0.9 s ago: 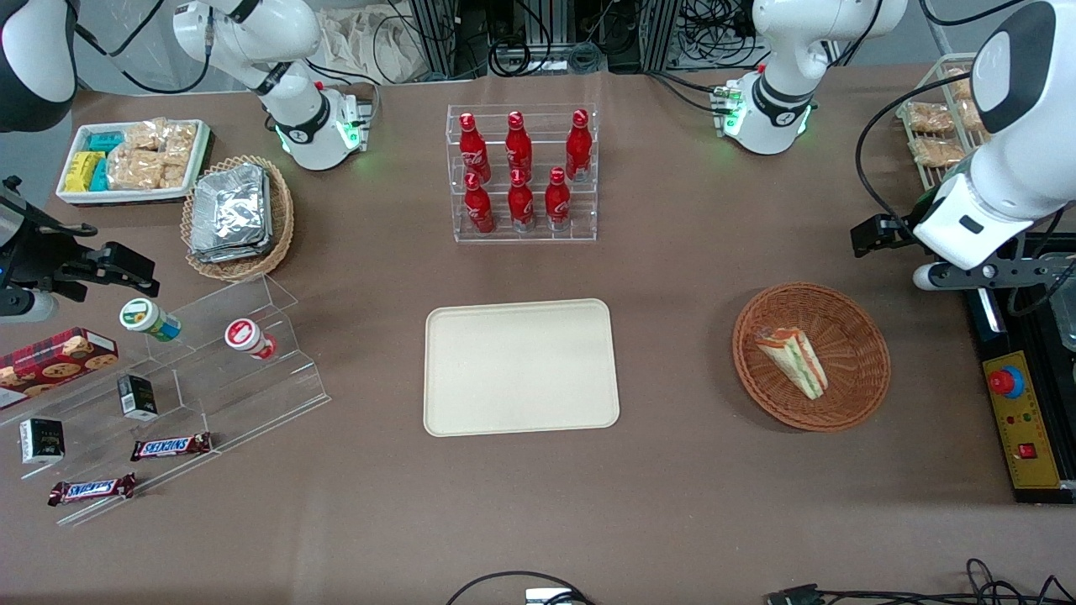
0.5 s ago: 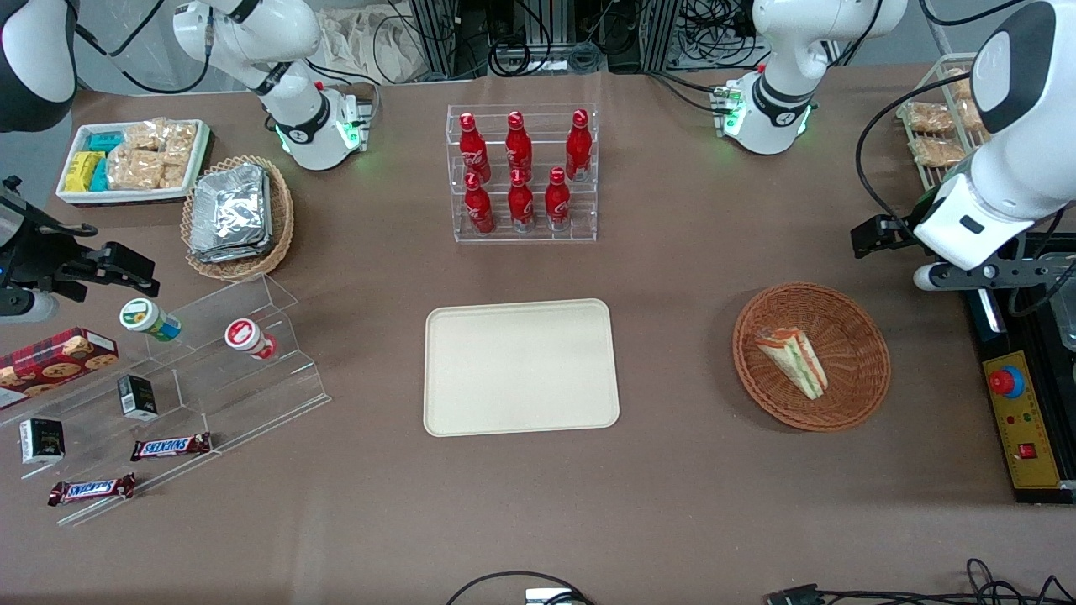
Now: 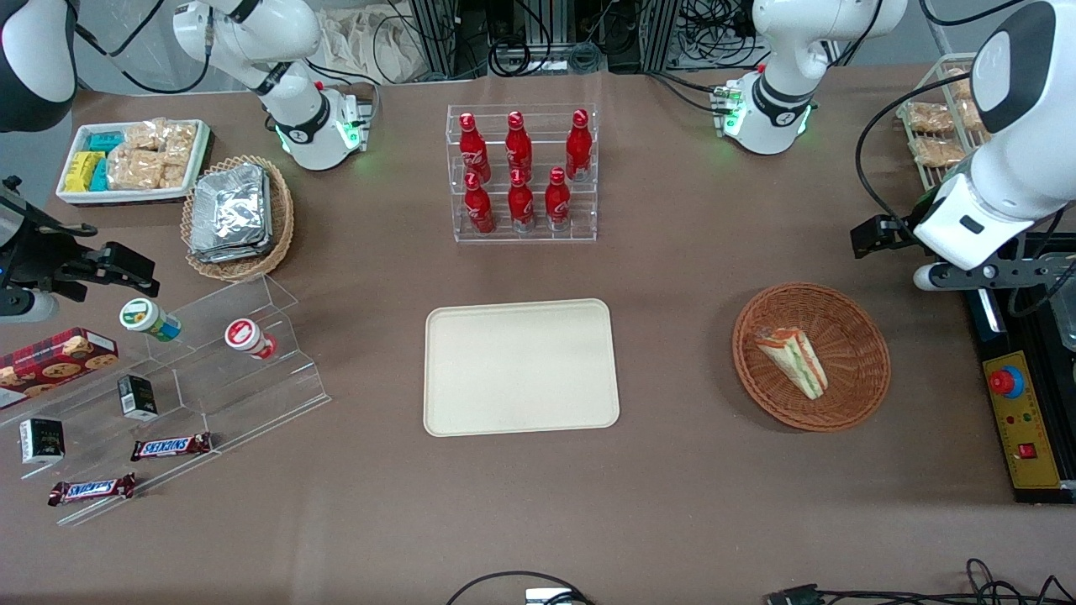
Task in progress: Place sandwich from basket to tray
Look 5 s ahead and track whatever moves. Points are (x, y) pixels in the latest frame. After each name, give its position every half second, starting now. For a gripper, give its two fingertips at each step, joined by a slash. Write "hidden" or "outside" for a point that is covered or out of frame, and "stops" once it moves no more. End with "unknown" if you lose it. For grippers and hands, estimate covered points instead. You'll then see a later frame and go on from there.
gripper: (859, 253)/(923, 249) (855, 266)/(916, 254) (814, 322)/(862, 302) (788, 353)/(828, 329) (777, 362)/(813, 338) (786, 360)/(802, 351) (819, 339)/(831, 339) (727, 324)/(739, 325) (623, 346)/(634, 345) (587, 358)/(597, 357) (572, 359)/(602, 357)

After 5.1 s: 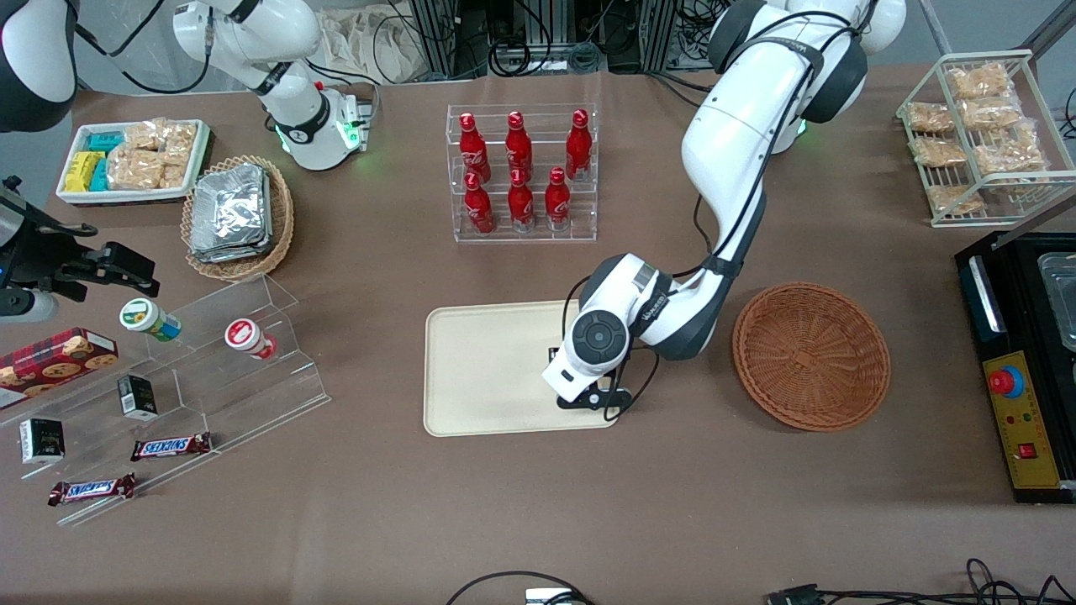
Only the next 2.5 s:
gripper: (570, 360)/(605, 358) (652, 351)/(708, 340) (839, 286)/(907, 279) (849, 280)/(915, 276) (850, 259)/(914, 258) (850, 258)/(914, 257)

